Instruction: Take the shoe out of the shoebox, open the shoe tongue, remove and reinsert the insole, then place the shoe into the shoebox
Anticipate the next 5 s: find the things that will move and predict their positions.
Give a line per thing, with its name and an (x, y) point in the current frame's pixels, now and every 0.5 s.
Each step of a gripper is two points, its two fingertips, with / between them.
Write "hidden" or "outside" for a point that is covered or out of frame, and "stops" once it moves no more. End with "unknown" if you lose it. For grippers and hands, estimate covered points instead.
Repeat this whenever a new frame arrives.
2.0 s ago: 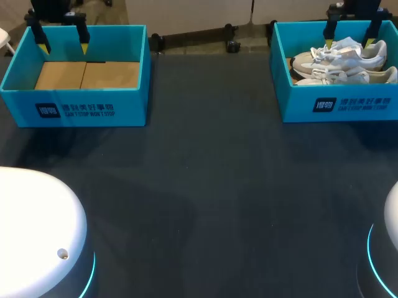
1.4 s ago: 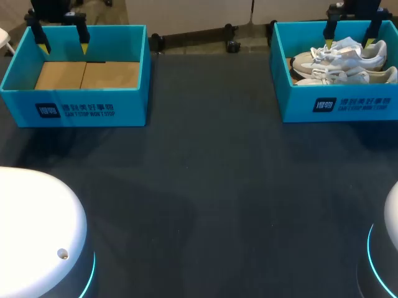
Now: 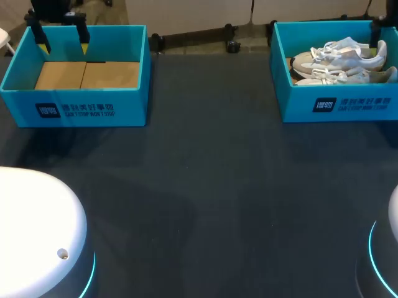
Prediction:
white sneaker: (347, 84) (347, 84) (347, 84) (347, 84) (347, 84) (347, 82) (350, 72) (348, 55) (348, 37) (346, 27) (336, 35)
robot's right gripper: (376, 55)/outside (386, 69)/outside (388, 75)/outside (386, 83)/outside (385, 88)/(397, 88) (392, 87)/(396, 87) outside outside outside outside outside

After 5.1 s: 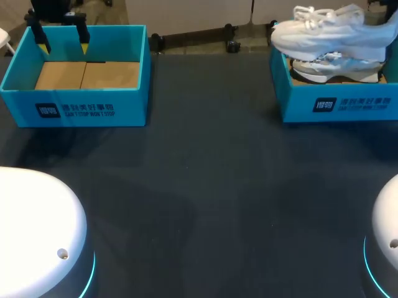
white sneaker: (334, 36) (309, 57) (280, 97) (247, 138) (221, 158) (211, 165) (206, 169) (203, 180) (204, 188) stops
robot's right gripper: (394, 34)/outside (372, 53)/(378, 52) (343, 90)/(348, 89) (315, 133)/(320, 132) (285, 154)/(290, 153) (280, 157)/(286, 156) (273, 159)/(278, 159) (262, 172)/(267, 171) (260, 180)/(265, 179) (261, 182)/(268, 181) (248, 179)/(276, 175)

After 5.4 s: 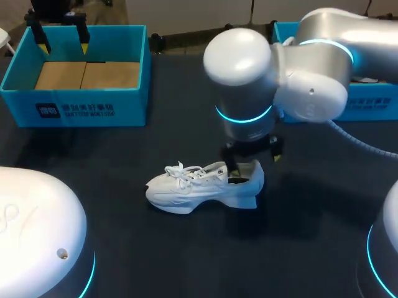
robot's right gripper: (239, 171)/(271, 159) (227, 171)/(252, 147) (229, 180)/(244, 151) (232, 180)/(247, 151) (236, 175)/(244, 144) (265, 175)/(264, 143) (288, 179)/(282, 147) (292, 184)/(285, 153) (297, 186)/(290, 157) stops

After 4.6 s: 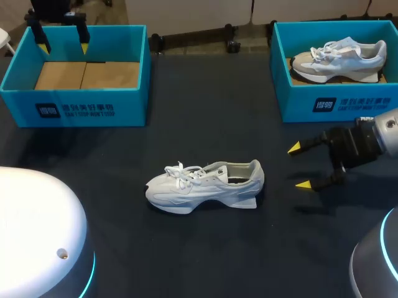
white sneaker: (205, 188) (205, 188) (205, 188) (205, 188) (205, 188) (205, 188) (205, 188) (205, 187) (210, 186) (214, 186) (214, 186)
robot's right gripper: (297, 186)/(290, 156) (295, 185)/(290, 155) (285, 189)/(284, 161) (272, 195)/(273, 167) (261, 197)/(262, 169) (252, 198)/(252, 171) (245, 200)/(244, 173) (244, 198)/(243, 176) (250, 197)/(248, 174) (253, 197)/(251, 175) (253, 197)/(251, 175)

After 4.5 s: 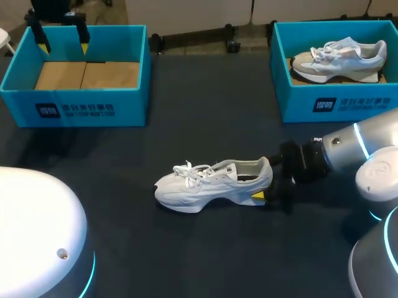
robot's left gripper: (51, 52)/(83, 51) (51, 52)/(83, 51) (58, 59)/(92, 56) (79, 71)/(114, 68) (103, 84)/(138, 81) (126, 98)/(161, 92) (147, 117)/(183, 111) (148, 117)/(183, 112) (161, 129)/(197, 126) (185, 142)/(221, 144) (203, 154)/(237, 159)

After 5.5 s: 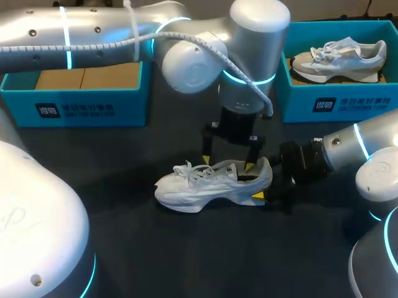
robot's left gripper: (210, 161)/(244, 166) (211, 168)/(243, 173) (204, 170)/(236, 177) (198, 167)/(229, 174) (203, 170)/(217, 172) (201, 172)/(203, 173) (183, 172)/(184, 172) (172, 182)/(176, 182) (156, 185)/(177, 184) (153, 178)/(186, 179) (168, 163)/(202, 169)

